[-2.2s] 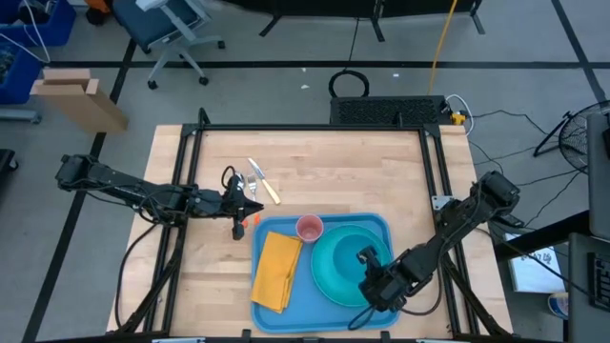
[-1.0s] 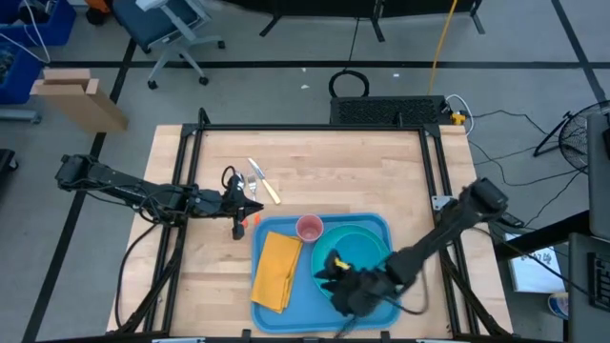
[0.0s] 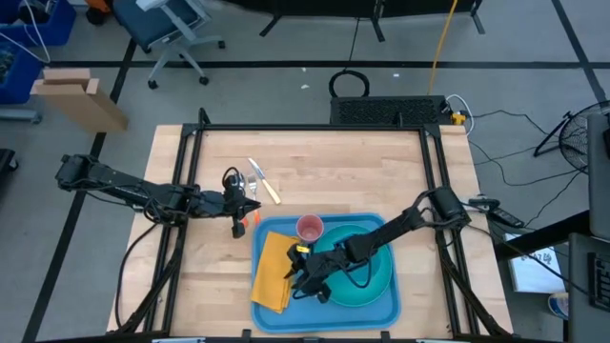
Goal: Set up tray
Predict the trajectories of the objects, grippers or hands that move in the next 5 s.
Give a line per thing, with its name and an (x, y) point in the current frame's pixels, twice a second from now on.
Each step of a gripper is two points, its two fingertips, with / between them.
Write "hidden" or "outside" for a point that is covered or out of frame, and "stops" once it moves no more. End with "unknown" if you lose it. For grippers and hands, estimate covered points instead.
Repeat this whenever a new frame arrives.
green plate: (352, 265) (353, 270) (354, 277) (356, 284) stops
robot's left gripper: (262, 204)/(262, 206) (262, 204)/(262, 206) (262, 227)/(262, 229) (266, 232)/(266, 235) (244, 212)/(243, 215) stops
robot's right gripper: (290, 287)/(285, 278) (286, 287)/(281, 278) (297, 279)/(295, 275) (336, 261)/(336, 261) (357, 244)/(357, 243) (370, 255)/(370, 240) (366, 258)/(366, 246) (358, 258)/(358, 257) (353, 260)/(353, 260) (353, 260)/(353, 250) (374, 237)/(375, 229)

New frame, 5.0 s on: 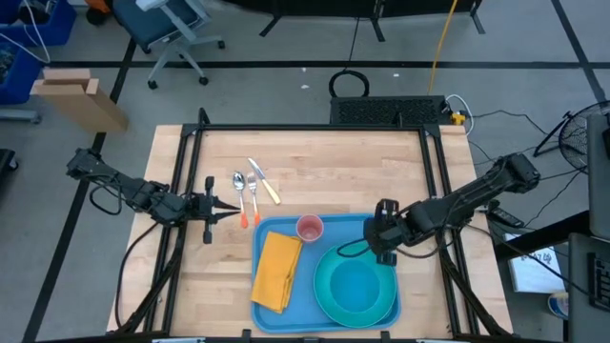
green plate: (356, 284) (356, 282) (359, 280) (361, 279) (362, 275) (361, 271) (360, 266) stops
robot's left gripper: (241, 210)/(241, 212) (241, 209)/(241, 212) (241, 209)/(241, 212) (241, 209)/(241, 211) (241, 208)/(241, 211) (241, 208)/(241, 211) (241, 209)/(241, 211) (241, 209)/(241, 212) (247, 223)/(247, 225) (258, 270)/(258, 273) (265, 298)/(264, 305)
robot's right gripper: (374, 237)/(375, 229) (375, 249)/(376, 240) (374, 251)/(376, 244) (378, 242)/(378, 242) (376, 236)/(377, 235) (374, 231)/(374, 230) (372, 230)/(374, 224) (377, 224)/(379, 216) (375, 205)/(375, 205) (375, 200)/(375, 200) (375, 199)/(375, 199)

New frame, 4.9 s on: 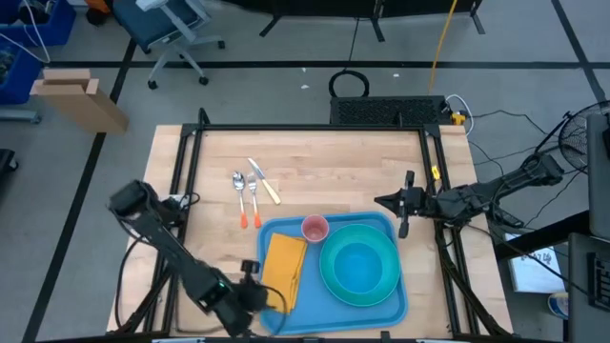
robot's left gripper: (264, 295)/(263, 299) (276, 292)/(268, 307) (270, 294)/(262, 307) (269, 296)/(264, 304) (273, 311)/(272, 312) (286, 308)/(284, 311) (273, 299)/(267, 308) (271, 213)/(271, 217) (251, 183)/(252, 184) (240, 192)/(241, 193) (249, 197)/(249, 198)
robot's right gripper: (375, 199)/(375, 199) (374, 200)/(374, 200) (374, 200)/(374, 200) (374, 200)/(374, 200) (374, 200)/(374, 200) (373, 204)/(373, 204) (373, 205)/(373, 205) (373, 205)/(373, 205) (374, 191)/(374, 191) (385, 198)/(385, 198) (400, 195)/(400, 195)

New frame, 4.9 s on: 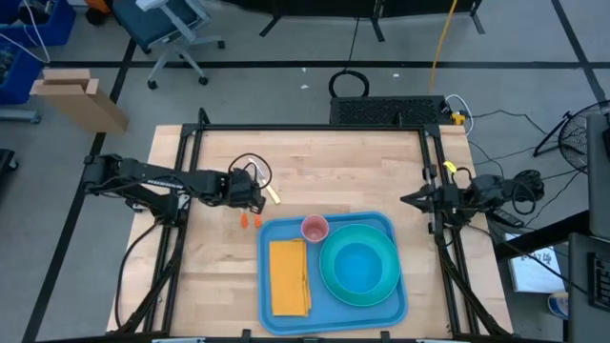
orange-handled spoon: (241, 199) (241, 199) (241, 199) (242, 200) (243, 200) (258, 216) (287, 261) (305, 288) (302, 279) stops
robot's left gripper: (248, 196)/(248, 197) (236, 197)/(247, 199) (237, 196)/(249, 197) (240, 195)/(244, 196) (241, 196)/(242, 196) (258, 206)/(259, 206) (293, 248)/(293, 248) (310, 282)/(311, 282) (302, 270)/(302, 271) (300, 271)/(301, 271) (293, 272)/(303, 274)

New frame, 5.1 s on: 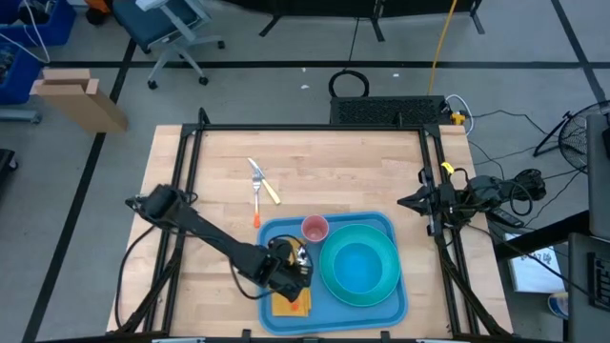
robot's left gripper: (290, 269)/(300, 272) (303, 279)/(305, 280) (313, 263)/(313, 263) (318, 262)/(318, 262) (316, 253)/(316, 254) (309, 250)/(309, 250) (310, 255)/(310, 255) (265, 199)/(265, 199) (258, 190)/(263, 191) (253, 193)/(263, 197) (252, 200)/(260, 202)

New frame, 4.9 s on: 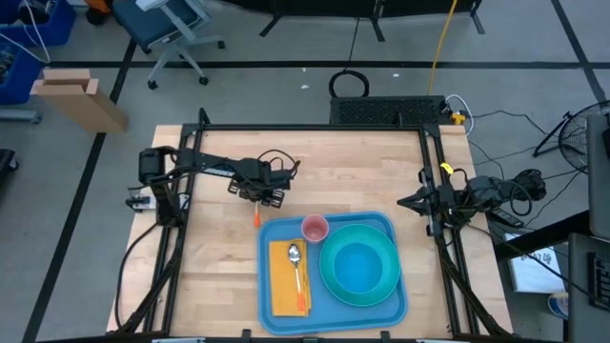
orange-handled fork: (256, 200) (260, 201) (261, 202) (278, 250) (290, 282) (288, 283) (286, 279) stops
robot's left gripper: (251, 198)/(261, 202) (257, 202)/(258, 203) (261, 198)/(262, 198) (290, 250)/(291, 250) (294, 277)/(294, 277) (284, 276)/(284, 276) (283, 275)/(284, 275) (281, 273)/(286, 273) (280, 271)/(285, 272) (281, 271)/(286, 271) (267, 250)/(272, 252)

